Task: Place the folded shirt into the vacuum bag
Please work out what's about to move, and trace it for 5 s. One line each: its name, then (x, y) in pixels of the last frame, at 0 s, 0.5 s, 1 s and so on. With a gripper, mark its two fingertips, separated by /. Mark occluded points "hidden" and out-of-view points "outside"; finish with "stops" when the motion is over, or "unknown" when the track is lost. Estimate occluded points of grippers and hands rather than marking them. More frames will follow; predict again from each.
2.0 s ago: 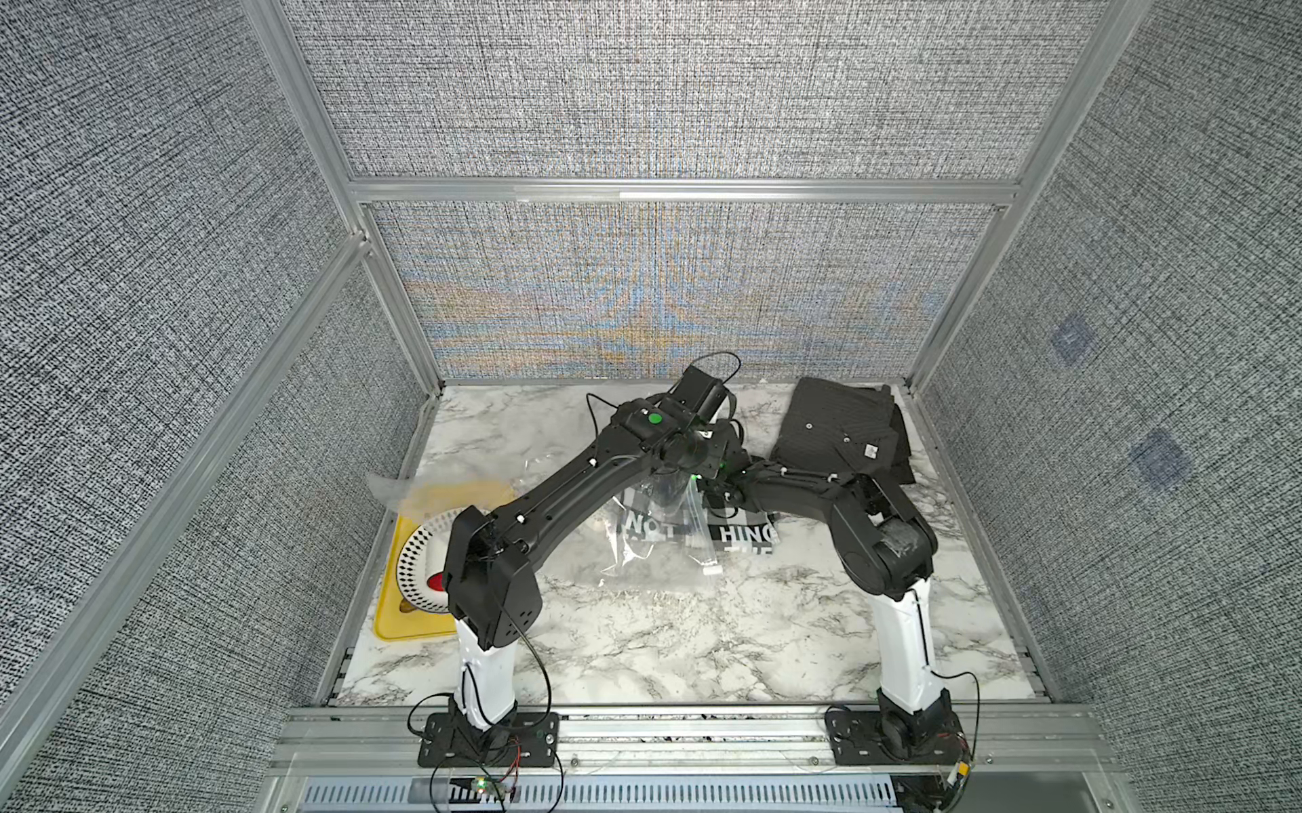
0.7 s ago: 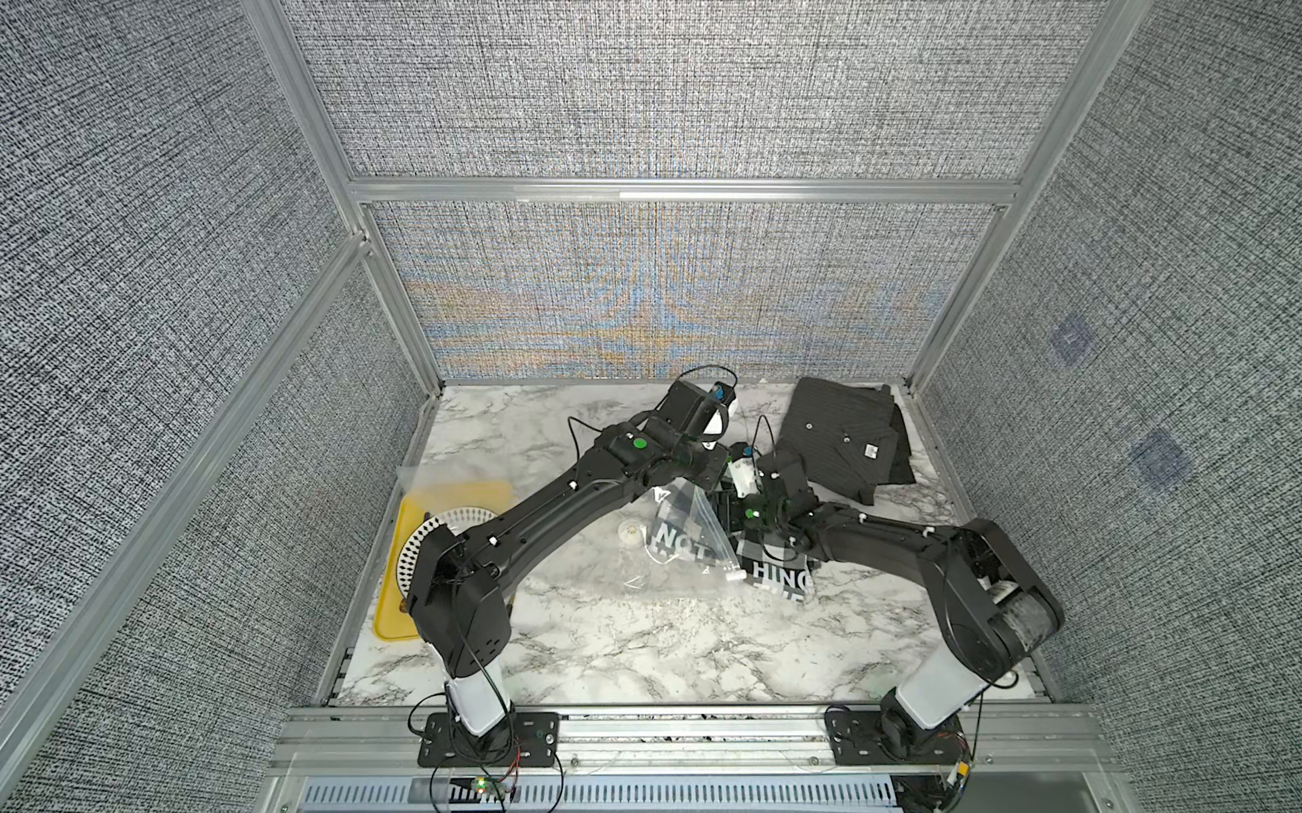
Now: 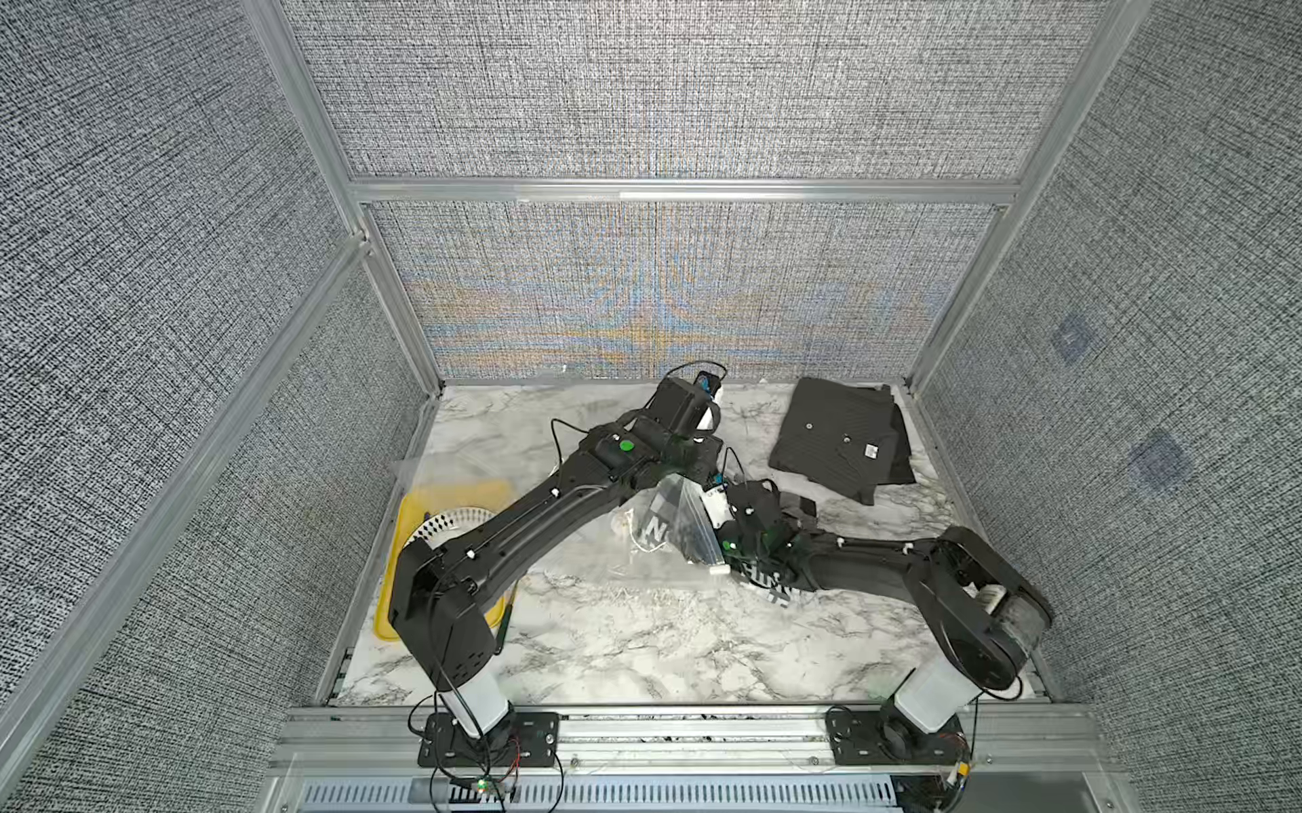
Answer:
clear plastic vacuum bag: (572, 482) (572, 476) (578, 474) (596, 472) (618, 465) (625, 462) (636, 462) (646, 458) (657, 455) stops
black and white plaid shirt: (722, 543) (723, 543) (732, 545) (746, 550) (734, 538) (720, 525) (719, 525) (715, 518) (706, 506) (700, 496) (698, 494)
robot's left gripper: (704, 445)/(705, 445) (705, 446)/(707, 446) (704, 462)/(705, 462) (715, 450)/(716, 450) (729, 466)/(731, 466) (738, 466)/(739, 466) (750, 467)/(751, 468) (757, 484)/(758, 484) (763, 478)/(764, 479) (761, 474)/(762, 475) (782, 467)/(783, 467)
robot's right gripper: (669, 537)/(697, 525) (643, 519)/(672, 501) (655, 509)/(669, 502) (680, 502)/(685, 500) (661, 471)/(665, 470) (643, 504)/(647, 504) (639, 491)/(642, 491) (642, 467)/(644, 469) (634, 453)/(636, 455) (626, 472)/(630, 474) (606, 464)/(610, 464)

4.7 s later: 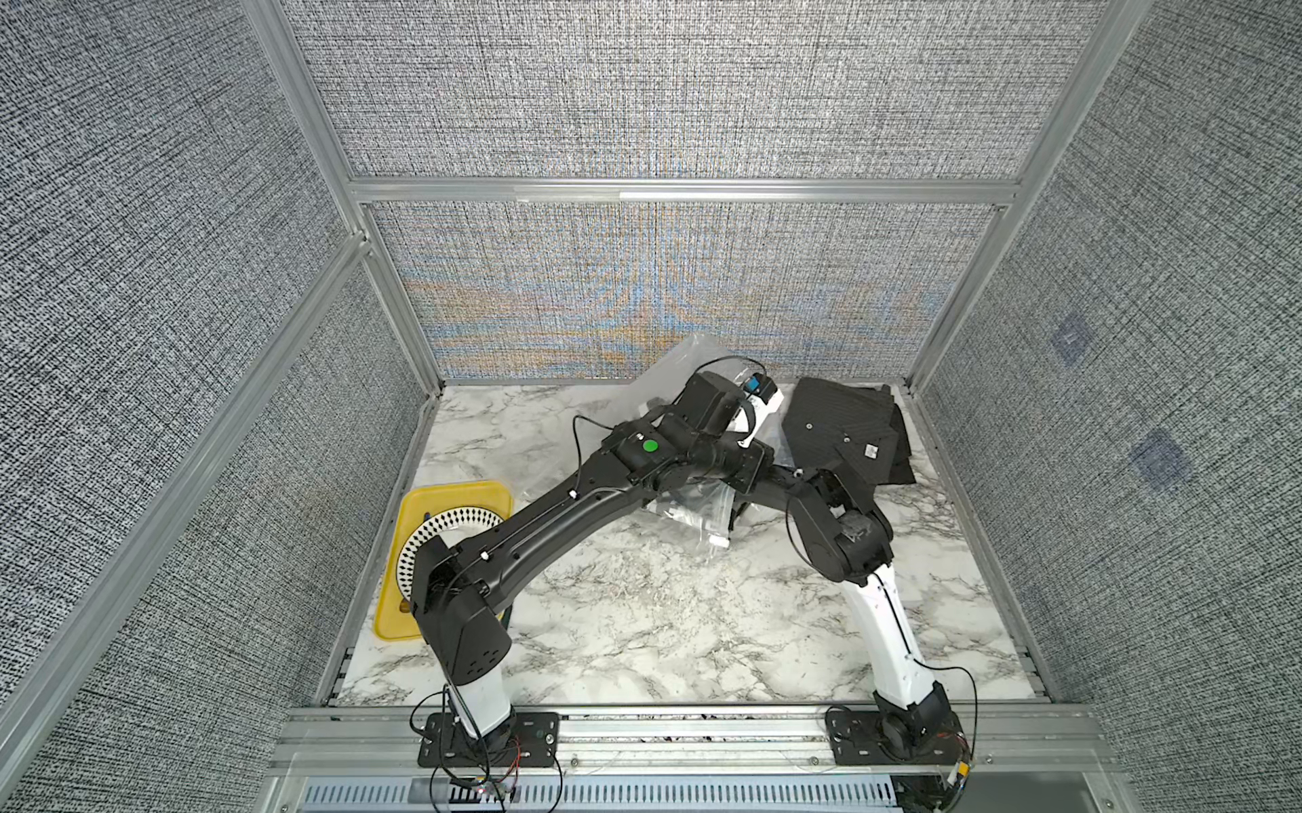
clear plastic vacuum bag: (663, 447) (665, 449) (668, 449) (672, 449) (689, 457) (710, 469) (716, 480) (707, 477) (696, 471) stops
black and white plaid shirt: (698, 492) (698, 495) (698, 496) (699, 496) (704, 507) (716, 525) (710, 538) (704, 533) (699, 522) (695, 515) (689, 506)
robot's left gripper: (774, 465)/(775, 465) (782, 471)/(783, 471) (778, 466)/(779, 467) (783, 465)/(784, 465) (768, 460)/(769, 461) (752, 474)/(753, 474) (737, 485)/(738, 486) (717, 454)/(718, 454) (733, 476)/(734, 476) (750, 482)/(751, 483) (754, 486)/(755, 487)
robot's right gripper: (613, 455)/(617, 456) (610, 465)/(613, 466) (624, 459)/(628, 461) (615, 457)/(619, 458) (625, 461)/(643, 465) (660, 497)/(690, 495) (664, 485)/(700, 479) (652, 486)/(692, 475) (663, 476)/(688, 469) (668, 460)/(671, 459) (646, 442)/(648, 442)

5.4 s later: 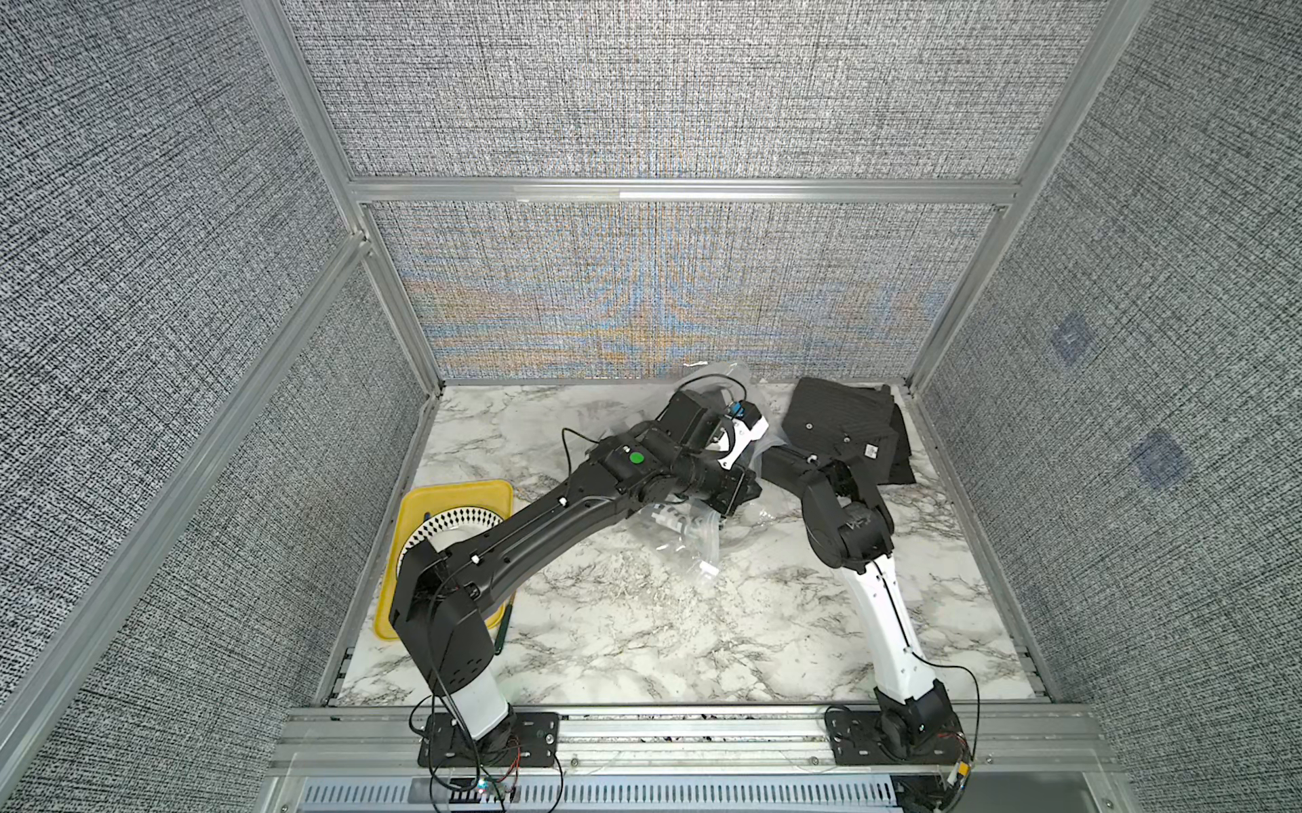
clear plastic vacuum bag: (698, 459) (696, 467) (688, 461) (686, 453) (684, 455) (671, 451) (660, 448) (656, 451) stops
black and white plaid shirt: (688, 496) (686, 510) (677, 508) (661, 494) (657, 492) (647, 486) (638, 482) stops
robot's left gripper: (760, 494)/(761, 495) (734, 478)/(735, 479) (689, 437)/(690, 437) (684, 410)/(685, 411) (669, 419)/(670, 420) (666, 418)/(667, 419) (641, 416)/(642, 417) (642, 409)/(643, 409) (667, 418)/(668, 419) stops
robot's right gripper: (648, 440)/(650, 441) (643, 455)/(656, 459) (652, 488)/(679, 487) (644, 485)/(676, 478) (671, 473)/(706, 466) (678, 454)/(717, 455) (686, 432)/(722, 433) (771, 443)/(806, 454) (791, 441)/(825, 450) (772, 443)/(801, 443) (792, 453)/(796, 453)

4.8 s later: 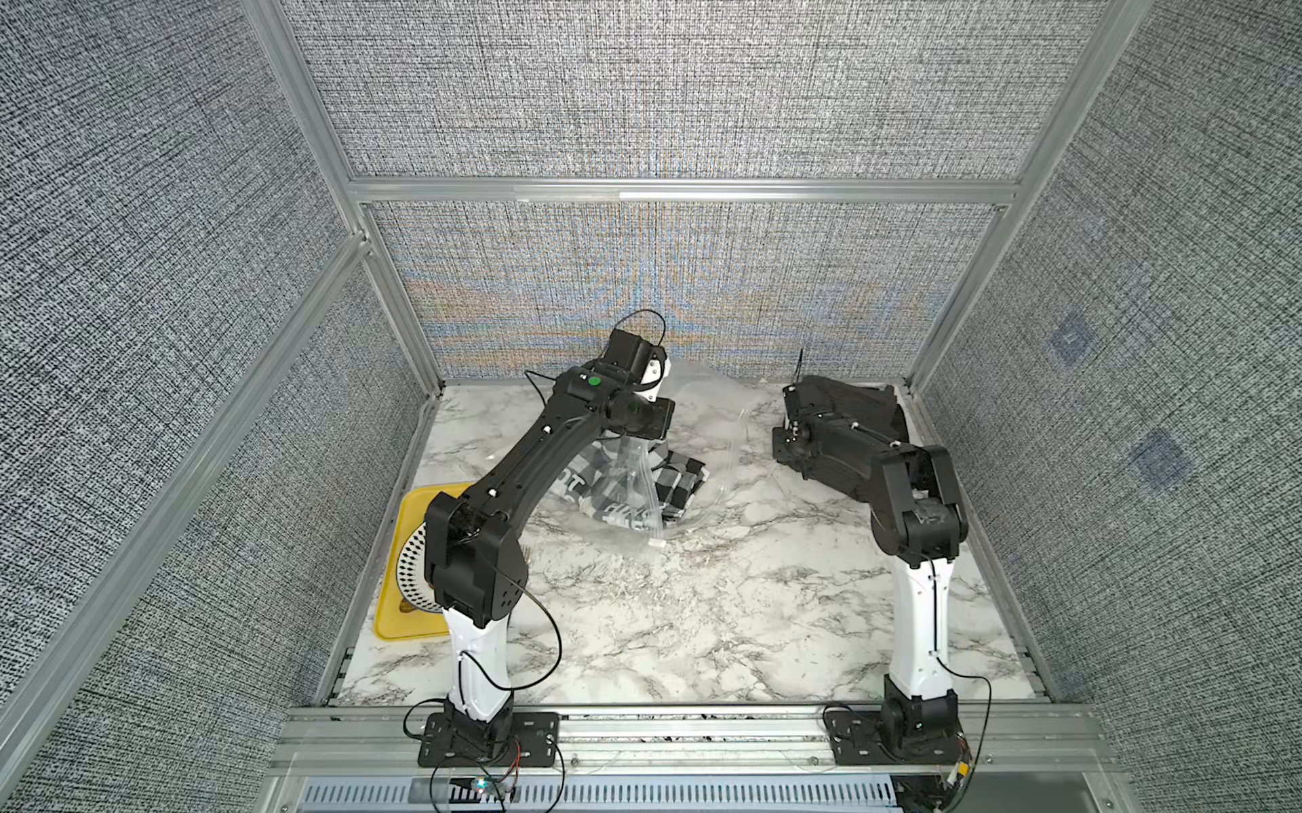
dark grey folded shirt: (838, 435) (842, 446) (833, 470) (826, 484) (828, 478) (828, 476) (831, 484) (833, 497) (826, 530) (826, 547) (824, 547)
black folded shirt: (856, 437) (853, 439) hidden hidden hidden hidden hidden (830, 467) (837, 478) stops
robot's right gripper: (784, 450)/(797, 450) (802, 454)/(806, 454) (798, 494)/(808, 495) (777, 455)/(809, 459) (768, 421)/(797, 424) (771, 431)/(790, 431) (797, 419)/(798, 419) (795, 432)/(797, 431) (770, 531)/(772, 531) (751, 520)/(786, 519) (747, 500)/(770, 501)

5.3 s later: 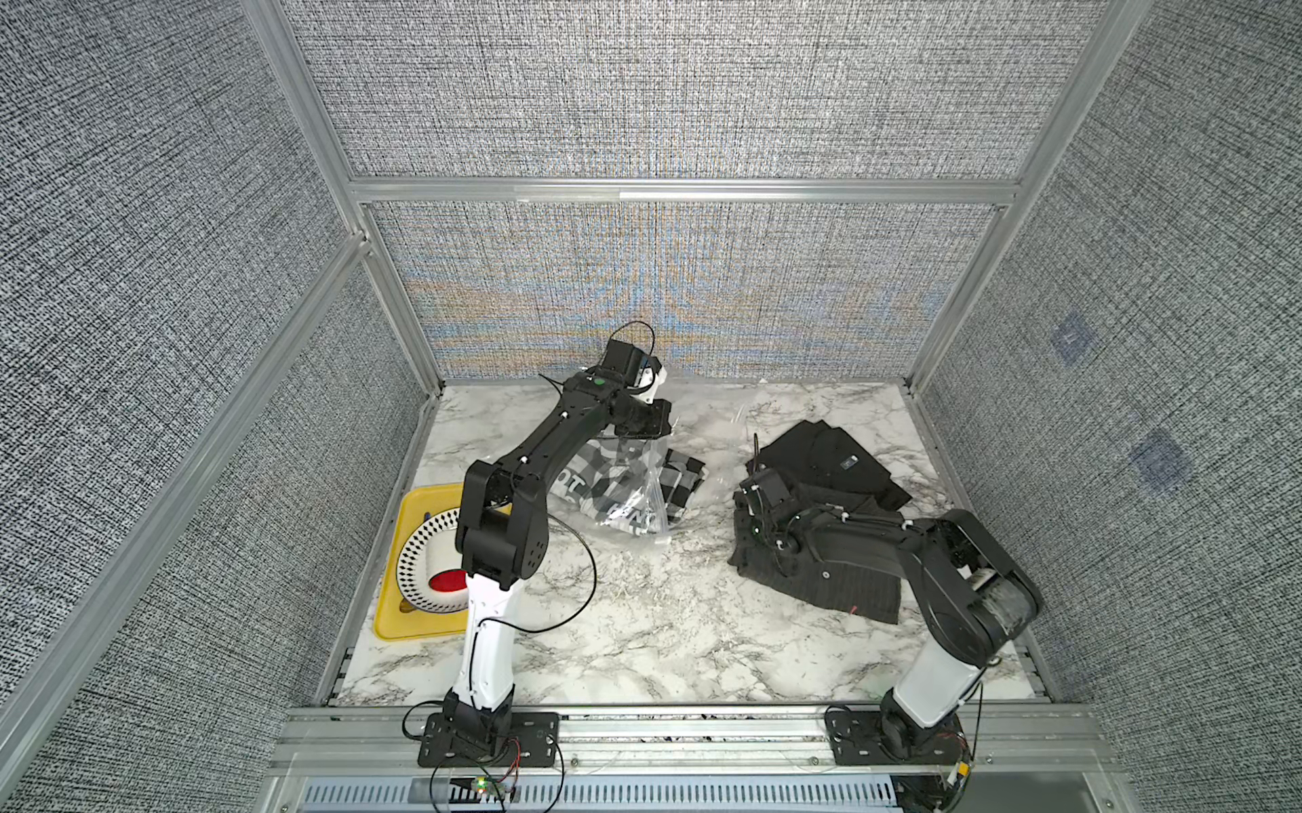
clear plastic vacuum bag: (647, 455) (657, 455) (665, 459) (666, 462) (671, 464) (677, 465) (677, 465) (670, 466) (657, 467) (644, 467) (633, 467)
black and white plaid shirt: (625, 484) (633, 486) (639, 490) (639, 491) (642, 494) stops
dark grey folded shirt: (820, 551) (840, 565) (840, 565) (840, 565) (841, 564) (830, 554) (799, 537) (777, 528) (767, 522) (757, 515) (756, 512)
black folded shirt: (828, 478) (824, 482) (824, 482) (824, 482) (822, 482) (813, 481) (800, 480) stops
robot's left gripper: (669, 430)/(670, 430) (688, 433)/(689, 434) (699, 439)/(700, 439) (698, 442)/(699, 442) (709, 454)/(710, 454) (714, 453)/(715, 453) (714, 453)/(715, 453) (714, 453)/(715, 453) (722, 455)/(722, 455) (723, 469)/(724, 469) (726, 471)/(726, 471)
robot's right gripper: (738, 528)/(758, 526) (753, 531)/(786, 531) (754, 534)/(789, 533) (750, 544)/(781, 540) (776, 536)/(780, 535) (787, 502)/(790, 502) (772, 484)/(775, 484) (732, 462)/(734, 462) (712, 462)/(713, 463) (719, 440)/(721, 441) (718, 429)/(719, 431)

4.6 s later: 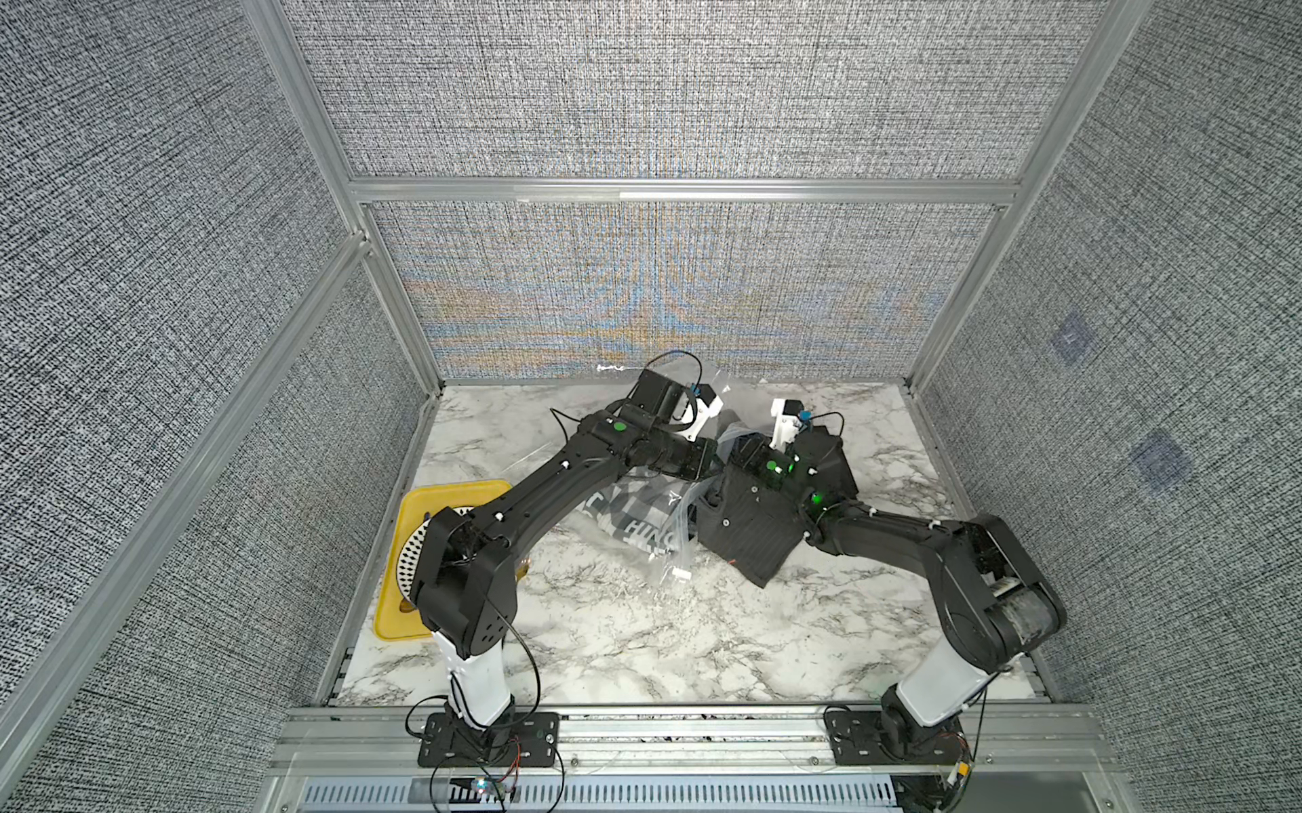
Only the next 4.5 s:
clear plastic vacuum bag: (641, 467) (631, 467) (624, 464) (617, 465) (609, 469) (591, 474) (586, 472) (606, 463) stops
dark grey folded shirt: (755, 514) (757, 511) (758, 509) (753, 509) (744, 510) (731, 512) (714, 508) (702, 500) (694, 497) (685, 495)
robot's right gripper: (721, 431)/(722, 432) (720, 429)/(721, 431) (728, 428)/(728, 430) (732, 426)/(732, 428) (705, 432)/(705, 434) (659, 457)/(659, 459) (645, 480)/(646, 481) (652, 442)/(653, 444) (643, 436)/(642, 439) (637, 461)/(638, 463)

